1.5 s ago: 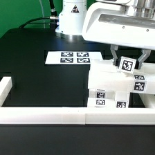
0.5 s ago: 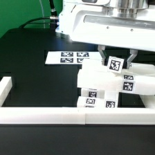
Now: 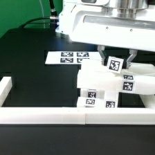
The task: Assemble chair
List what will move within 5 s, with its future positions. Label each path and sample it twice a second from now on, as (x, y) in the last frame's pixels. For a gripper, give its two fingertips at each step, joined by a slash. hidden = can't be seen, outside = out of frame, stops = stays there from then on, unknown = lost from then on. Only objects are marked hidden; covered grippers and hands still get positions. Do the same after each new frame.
white cube-shaped chair nut: (115, 65) (110, 65) (105, 65) (103, 65) (103, 65) (103, 65) (103, 65) (103, 65) (101, 65) (99, 65) (97, 65)
partly assembled white chair: (116, 83) (111, 83) (107, 83) (105, 83) (105, 83) (105, 83) (105, 83) (104, 83) (103, 83) (102, 82) (101, 82)
gripper: (109, 66)/(123, 67) (99, 66)/(112, 67) (98, 66)/(110, 68) (99, 65)/(109, 69) (92, 63)/(115, 71) (88, 65)/(117, 70) (88, 69)/(119, 71) (86, 71)/(114, 71) (93, 71)/(107, 71) (92, 71)/(105, 71) (88, 70)/(101, 71)

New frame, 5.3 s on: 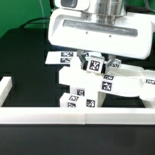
white cube-shaped chair nut: (95, 65) (96, 65) (96, 65) (98, 66) (99, 67) (100, 67) (99, 68) (96, 68) (91, 68) (89, 67) (88, 67)
partly assembled white chair: (101, 82) (102, 82) (102, 83) (102, 83) (102, 83) (101, 83) (99, 83) (97, 83) (94, 83) (94, 83) (93, 83)
gripper: (88, 70)/(101, 72) (90, 69)/(102, 73) (93, 70)/(103, 74) (95, 71)/(101, 75) (98, 71)/(100, 75) (99, 71)/(98, 75) (98, 71)/(97, 75) (92, 71)/(90, 75) (90, 72)/(89, 76) (91, 70)/(89, 79) (87, 69)/(94, 79)

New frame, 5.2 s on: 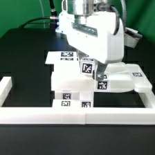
white cube-shaped chair nut: (88, 67) (87, 67) (87, 67) (87, 67) (87, 67) (87, 67) (87, 67) (84, 67) (84, 67) (83, 67) (82, 67)
partly assembled white chair: (93, 83) (92, 83) (92, 83) (92, 83) (92, 83) (92, 83) (92, 83) (90, 83) (91, 83) (89, 83) (88, 82)
gripper: (85, 70)/(97, 78) (80, 70)/(101, 77) (79, 69)/(105, 74) (72, 68)/(99, 72) (66, 69)/(97, 72) (67, 69)/(99, 71) (73, 69)/(93, 71) (77, 69)/(90, 71) (78, 69)/(89, 72) (77, 69)/(86, 72) (74, 69)/(80, 72)

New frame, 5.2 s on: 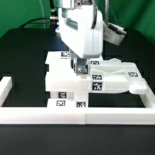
gripper: (75, 69)/(79, 72) (78, 68)/(78, 72) (80, 68)/(78, 74) (78, 68)/(83, 77) (70, 69)/(87, 76) (63, 68)/(91, 74) (67, 69)/(98, 73) (75, 70)/(92, 73) (77, 71)/(90, 73) (77, 70)/(88, 73) (75, 70)/(82, 73)

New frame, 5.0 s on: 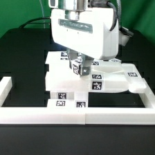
gripper: (75, 70)/(82, 73) (77, 70)/(81, 73) (79, 70)/(77, 73) (83, 70)/(77, 73) (83, 68)/(74, 75) (77, 68)/(80, 76) (71, 67)/(89, 76) (68, 68)/(94, 75) (74, 69)/(90, 74) (77, 70)/(87, 73) (78, 70)/(85, 74)

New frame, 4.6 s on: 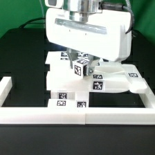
white cube-shaped chair nut: (82, 69) (83, 69) (84, 69) (85, 69) (86, 69) (88, 69) stops
partly assembled white chair: (88, 83) (89, 83) (89, 83) (90, 83) (92, 83) (93, 83) stops
gripper: (77, 70)/(86, 73) (79, 70)/(85, 74) (81, 69)/(83, 74) (85, 70)/(82, 74) (88, 70)/(82, 74) (91, 69)/(82, 76) (84, 68)/(82, 78) (76, 68)/(88, 78) (70, 67)/(93, 76) (75, 68)/(100, 76) (82, 70)/(93, 74)

